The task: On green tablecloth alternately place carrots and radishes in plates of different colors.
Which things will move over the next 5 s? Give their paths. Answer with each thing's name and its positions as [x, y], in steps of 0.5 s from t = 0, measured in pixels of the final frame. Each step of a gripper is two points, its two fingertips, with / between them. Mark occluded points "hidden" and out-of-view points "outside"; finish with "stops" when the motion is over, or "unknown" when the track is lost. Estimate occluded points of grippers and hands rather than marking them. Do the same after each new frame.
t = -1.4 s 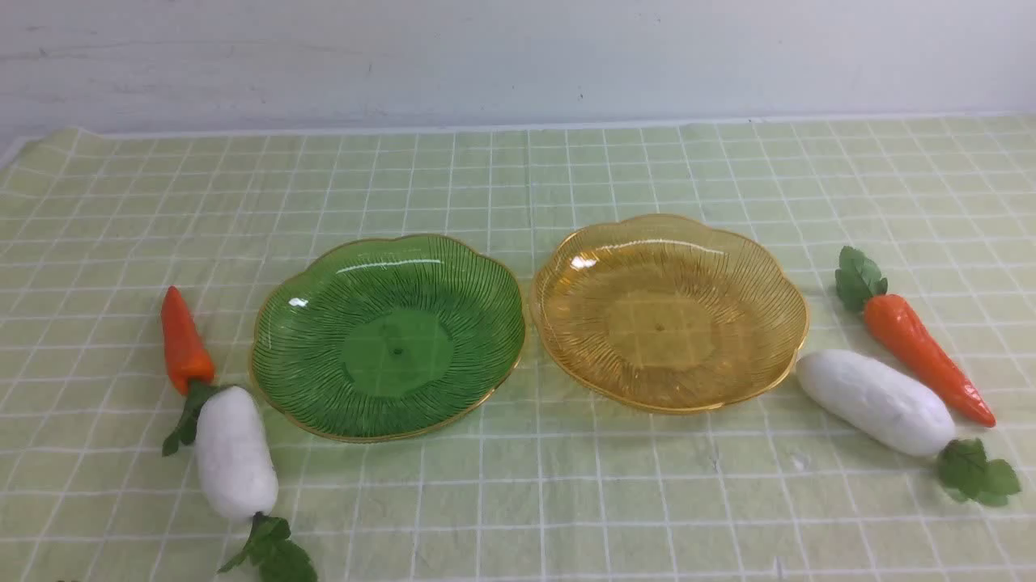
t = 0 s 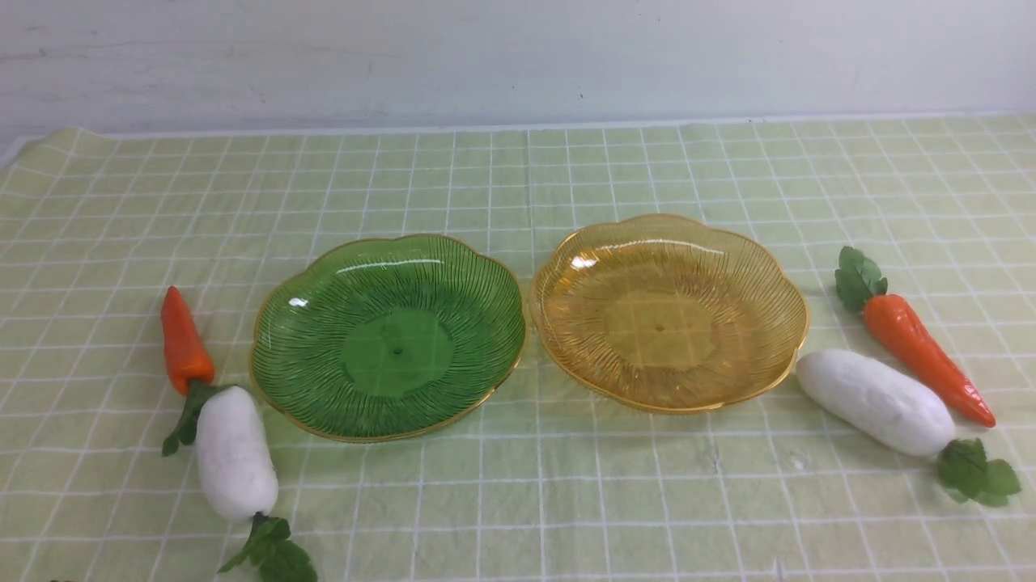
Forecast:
white radish: [887, 409] [887, 409] [887, 409] [887, 409] [887, 409] [887, 409] [887, 409] [910, 414] [900, 353] [778, 235] [669, 302]
robot's left gripper: outside outside [156, 580]/[156, 580] [191, 554]/[191, 554] outside [263, 554]/[264, 554] [267, 552]/[270, 551] [268, 551]/[270, 551] [268, 550]/[270, 550] [269, 537]/[272, 536] [271, 529]/[274, 529]
robot's right gripper: outside outside outside outside [1008, 511]/[1008, 512] [942, 438]/[951, 438] [889, 399]/[933, 390] [863, 436]/[926, 423] [872, 377]/[927, 368] [725, 238]/[769, 245] [700, 258]/[761, 268]

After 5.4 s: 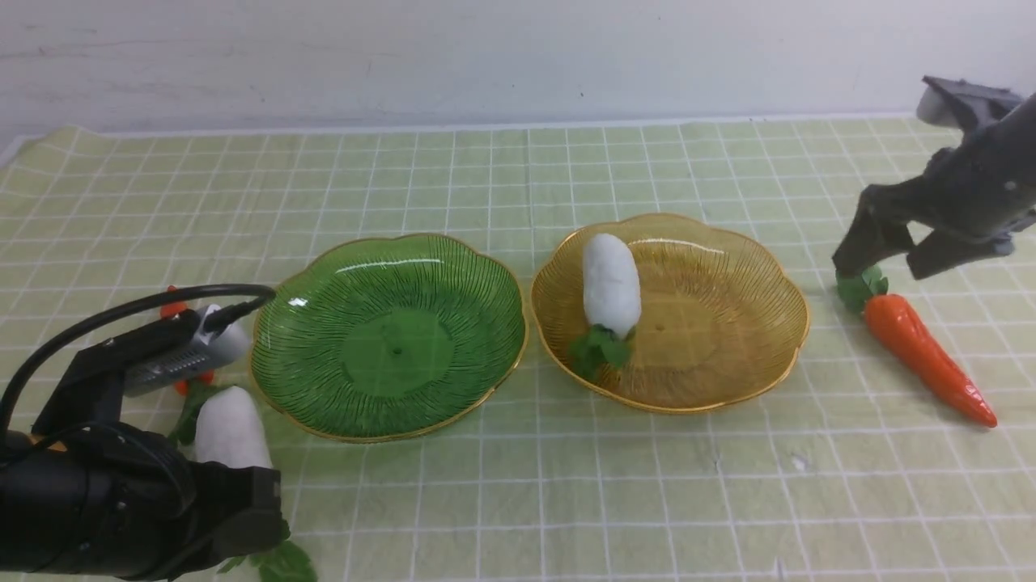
orange carrot: [913, 339] [913, 339] [772, 333] [596, 324] [420, 315] [384, 318] [384, 322] [388, 318] stops
white radish: [243, 472] [243, 472] [243, 472] [243, 472] [243, 472] [243, 472] [243, 472] [245, 468] [238, 463] [246, 439] [418, 361]
robot's left gripper: [271, 529]/[274, 528] [270, 521]/[273, 520] [270, 521]/[273, 520] [263, 524]/[266, 524] [244, 538]/[266, 535] [215, 499]/[268, 491] [207, 470]/[259, 455] [220, 474]/[273, 456] [208, 511]/[263, 499] [175, 453]/[237, 442] [296, 333]/[352, 323]
robot's right gripper: [838, 269]/[904, 270] [884, 364]/[949, 363] [907, 343]/[933, 343] [662, 183]/[681, 189] [410, 286]/[451, 274] [497, 257]/[522, 253] [548, 151]/[548, 151] [661, 260]/[661, 260] [682, 294]/[682, 294] [722, 276]/[722, 276] [896, 391]/[896, 391]

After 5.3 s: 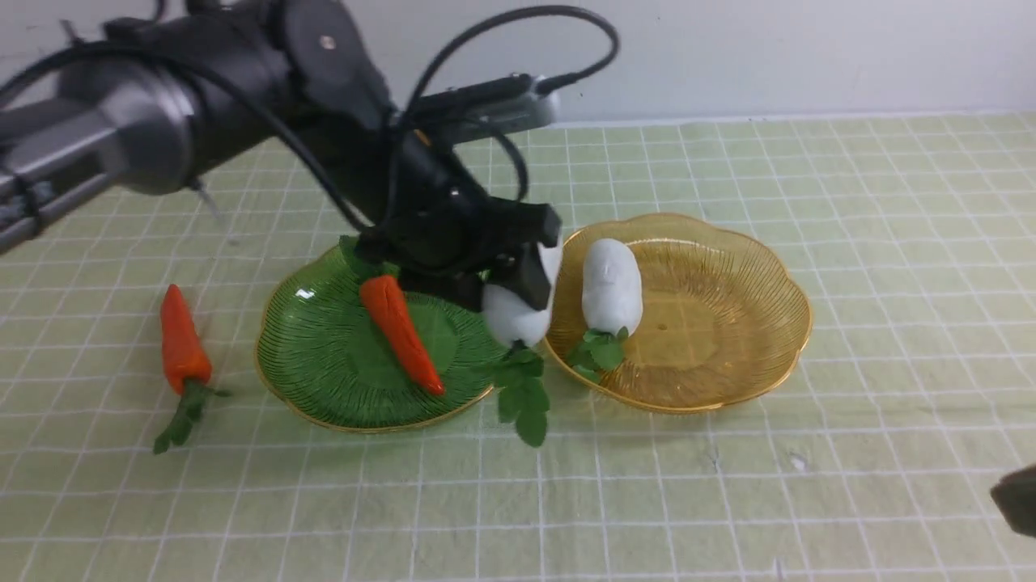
white radish: [521, 314] [673, 301] [664, 336] stops
orange carrot: [186, 360] hidden hidden [186, 360] [186, 360] [200, 360] [268, 358] [335, 356] [363, 351] stops
robot's left gripper: [487, 303]/[538, 301] [643, 294]/[691, 292] [610, 256]/[685, 248] [289, 148]/[345, 130] [142, 286]/[205, 274] [163, 346]/[212, 338] [193, 241]/[219, 236] [309, 286]/[354, 282] [322, 264]/[373, 256] [293, 161]/[342, 153] [317, 160]/[317, 160]
robot's right gripper: [1012, 498]/[1012, 497] outside outside [1034, 553]/outside [1026, 529]/[1026, 529] [1025, 527]/[1025, 527] [1025, 528]/[1025, 528] outside outside outside outside

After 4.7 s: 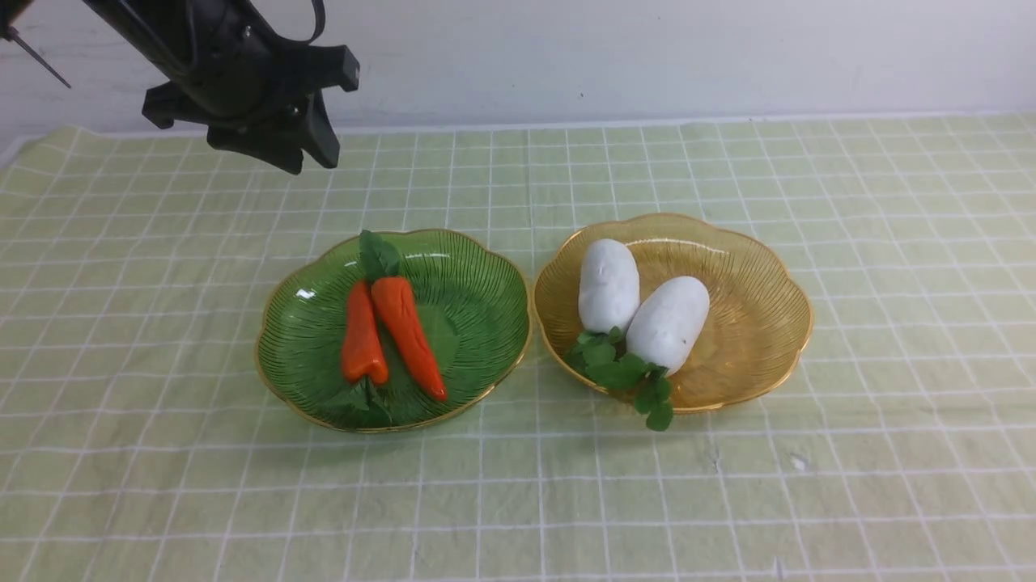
robot's left gripper: [310, 160]/[325, 158] [317, 160]/[317, 160] [318, 160]/[318, 160] [341, 119]/[342, 119] outside [8, 97]/[9, 97] outside outside [77, 558]/[78, 558] outside outside

